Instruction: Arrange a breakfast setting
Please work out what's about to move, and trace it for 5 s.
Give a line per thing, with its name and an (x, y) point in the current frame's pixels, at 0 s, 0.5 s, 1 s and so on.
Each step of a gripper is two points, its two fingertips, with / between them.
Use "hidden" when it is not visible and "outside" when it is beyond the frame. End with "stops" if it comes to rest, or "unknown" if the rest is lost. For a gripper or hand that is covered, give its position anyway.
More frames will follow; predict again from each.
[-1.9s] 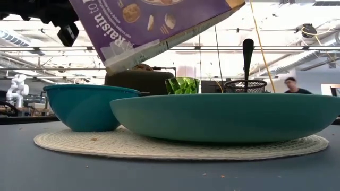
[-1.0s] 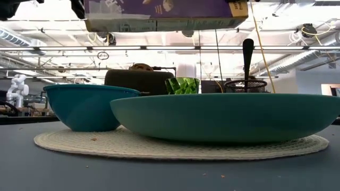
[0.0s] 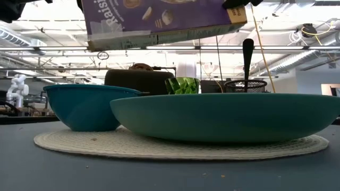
purple cereal box: (160, 6) (148, 11) (138, 14) (138, 13) (138, 13) (137, 17) (137, 18) (137, 18) (137, 18) (139, 17) (145, 12)
robot's right gripper: (226, 4)/(220, 12) (223, 2)/(217, 13) (224, 0)/(217, 15) outside outside outside outside outside outside outside outside

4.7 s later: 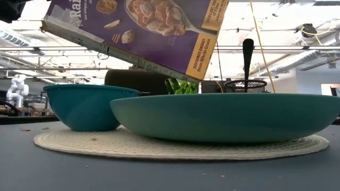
purple cereal box: (140, 16) (149, 10) (181, 5) hidden hidden (192, 1) (199, 1) (203, 1) (206, 2) stops

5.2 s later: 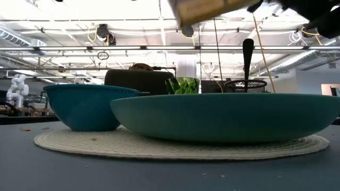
purple cereal box: (207, 3) (202, 6) (201, 6) (196, 6) (180, 5) (138, 8) (96, 15) (84, 36) (77, 60) (76, 71) (76, 72)
robot's left gripper: outside outside outside outside outside outside outside (83, 12)/(87, 12) (79, 45)/(83, 45) (78, 59)/(81, 59) (78, 60)/(82, 60)

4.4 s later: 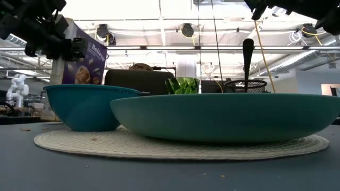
robot's left gripper: (77, 59)/(81, 59) (78, 60)/(82, 60) (76, 60)/(85, 60) (73, 60)/(87, 60) (74, 50)/(89, 48) (75, 33)/(89, 30) (73, 26)/(87, 22) (75, 5)/outside outside outside (148, 8)/(154, 4)

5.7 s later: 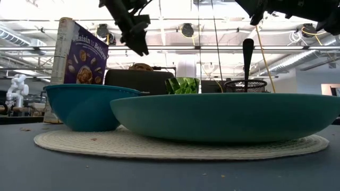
brown bagel half: (141, 75) (141, 75) (141, 75) (141, 75) (141, 75) (141, 75) (141, 74) (141, 73) (151, 50) hidden hidden
robot's left gripper: (144, 55)/(149, 54) (138, 60)/(143, 59) (138, 65)/(142, 64) (140, 69)/(143, 69) (141, 69)/(142, 69) (141, 69)/(142, 68) (141, 68)/(142, 68) (142, 66)/(142, 66) (150, 42)/(150, 42) (164, 6)/(164, 4) outside

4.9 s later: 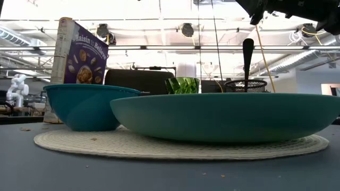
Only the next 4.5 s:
brown bagel half: hidden hidden (209, 6) (215, 39) (226, 79) (222, 89) (221, 94) (220, 102) hidden hidden
blue bowl: (92, 107) (92, 107) (92, 107) (92, 107) (94, 107) (99, 105) (99, 105) (99, 105) (100, 105) (97, 106)
large teal green plate: (227, 117) (227, 117) (227, 117) (227, 117) (229, 117) (234, 117) (234, 117) (236, 117) (239, 117) (240, 117)
robot's left gripper: outside outside (191, 10)/(192, 5) (191, 25)/(192, 20) (200, 76)/(203, 72) (200, 86)/(202, 83) (200, 87)/(203, 82) (196, 92)/(207, 76) (202, 83)/(212, 63) (195, 74)/(205, 54)

